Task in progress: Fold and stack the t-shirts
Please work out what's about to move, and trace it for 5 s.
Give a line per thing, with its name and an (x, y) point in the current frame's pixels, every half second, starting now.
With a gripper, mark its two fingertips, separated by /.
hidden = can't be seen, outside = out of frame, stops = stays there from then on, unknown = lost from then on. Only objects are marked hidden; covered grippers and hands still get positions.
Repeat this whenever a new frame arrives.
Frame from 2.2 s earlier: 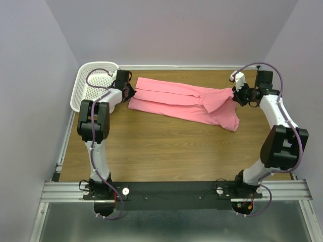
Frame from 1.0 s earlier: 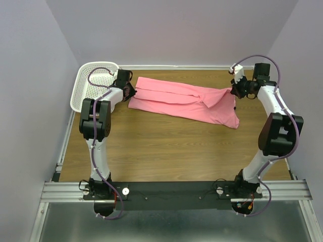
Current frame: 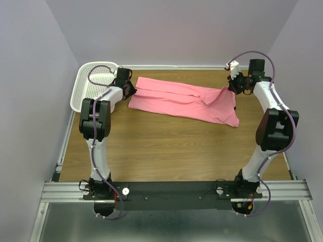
robot's left gripper: (133, 93)/(134, 92) (134, 92)/(139, 89) (133, 76)/(139, 73) (107, 82)/(122, 83) (109, 107)/(124, 109) stops
robot's right gripper: (229, 88)/(229, 88) (228, 90)/(228, 90) (227, 88)/(228, 87) (221, 93)/(224, 90) (205, 109)/(209, 104) (207, 105)/(210, 100) (203, 94)/(203, 94) (200, 94)/(212, 85) (225, 105)/(236, 105) (227, 110)/(236, 110) (231, 111)/(236, 111)

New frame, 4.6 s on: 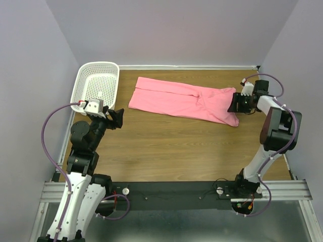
robot's left gripper: (109, 107)/(124, 109) (109, 107)/(124, 109) (109, 107)/(124, 109) (110, 107)/(125, 109) (110, 107)/(125, 109) (110, 107)/(124, 109) (110, 107)/(125, 109) (110, 107)/(125, 109) (110, 108)/(125, 109) (93, 107)/(109, 107) (93, 107)/(110, 107)
robot's right gripper: (228, 111)/(236, 111) (231, 112)/(236, 112) (232, 117)/(237, 117) (233, 121)/(236, 120) (234, 123)/(234, 123) (239, 116)/(239, 116) (239, 118)/(242, 118) (233, 106)/(244, 107) (181, 121)/(184, 105) (155, 112)/(159, 101) (154, 112)/(154, 110)

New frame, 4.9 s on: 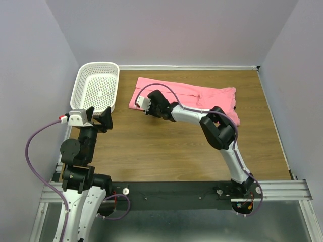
pink t-shirt: (185, 101) (185, 103) (184, 120) (181, 131) (181, 131) (181, 131) (171, 125) (163, 121) (163, 120) (170, 119) (185, 116)
robot's left gripper: (93, 107)/(110, 107) (94, 107)/(110, 107) (122, 100)/(134, 103) (175, 92)/(183, 95) (188, 101)/(195, 104) (192, 104)/(194, 105) (180, 98)/(180, 98) (155, 89)/(164, 88) (107, 86)/(124, 86) (104, 112)/(120, 113) (115, 114)/(129, 115)
robot's right gripper: (154, 112)/(155, 109) (155, 117)/(155, 117) (177, 160)/(174, 154) (222, 119)/(229, 114) (229, 119)/(237, 118) (229, 119)/(237, 118) (229, 119)/(237, 118) (221, 117)/(226, 117) (191, 111)/(197, 114) (188, 107)/(189, 108) (214, 101)/(216, 102)

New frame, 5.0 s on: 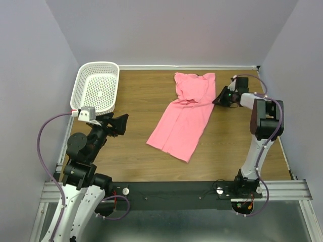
pink t-shirt: (185, 116) (189, 115) (189, 115) (190, 118) (192, 125) (192, 129) stops
robot's left gripper: (113, 113)/(127, 114) (136, 128)/(146, 128) (148, 140)/(160, 140) (159, 140)/(159, 140) (171, 168)/(171, 168) (168, 156)/(174, 159) (181, 150)/(184, 164) (141, 130)/(152, 143) (152, 136)/(161, 149) (146, 133)/(155, 146) (159, 143)/(166, 159)
robot's right gripper: (213, 102)/(214, 103) (210, 131)/(216, 123) (195, 150)/(194, 135) (202, 136)/(207, 122) (206, 131)/(214, 118) (204, 150)/(205, 133) (205, 151)/(206, 134) (200, 181)/(194, 170) (202, 182)/(198, 174) (200, 179)/(199, 175) (198, 172)/(198, 172)

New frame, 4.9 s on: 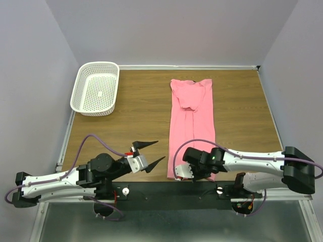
robot's left gripper: (158, 142)/(165, 157) (177, 162)/(175, 177) (182, 171)/(178, 184) (182, 169)/(179, 181) (181, 173)/(178, 182) (184, 172)/(182, 178) (183, 173)/(182, 175) (183, 167)/(181, 175) (175, 173)/(171, 180) (177, 173)/(176, 176) (174, 172)/(174, 172)
robot's right gripper: (199, 174)/(199, 174) (198, 167)/(198, 167) (200, 165)/(200, 165) stops

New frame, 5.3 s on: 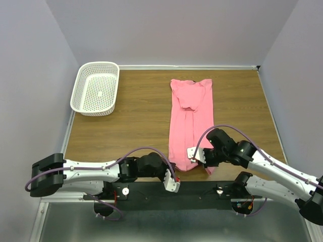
pink t-shirt: (192, 126) (192, 121) (193, 116) (193, 112) (193, 111) stops
robot's left gripper: (175, 165)/(175, 165) (171, 143)/(171, 143) (181, 120)/(181, 120) (180, 110)/(180, 110) (181, 105)/(181, 105) (182, 102)/(182, 102) (182, 100)/(182, 100) (168, 84)/(173, 96) (169, 113)/(178, 121) (170, 124)/(171, 137) (177, 124)/(174, 135)
robot's right gripper: (200, 162)/(200, 162) (199, 148)/(199, 148) (203, 124)/(203, 124) (200, 113)/(200, 113) (200, 111)/(200, 111) (200, 107)/(200, 107) (200, 106)/(200, 106) (200, 95)/(206, 89) (209, 140)/(210, 128) stops

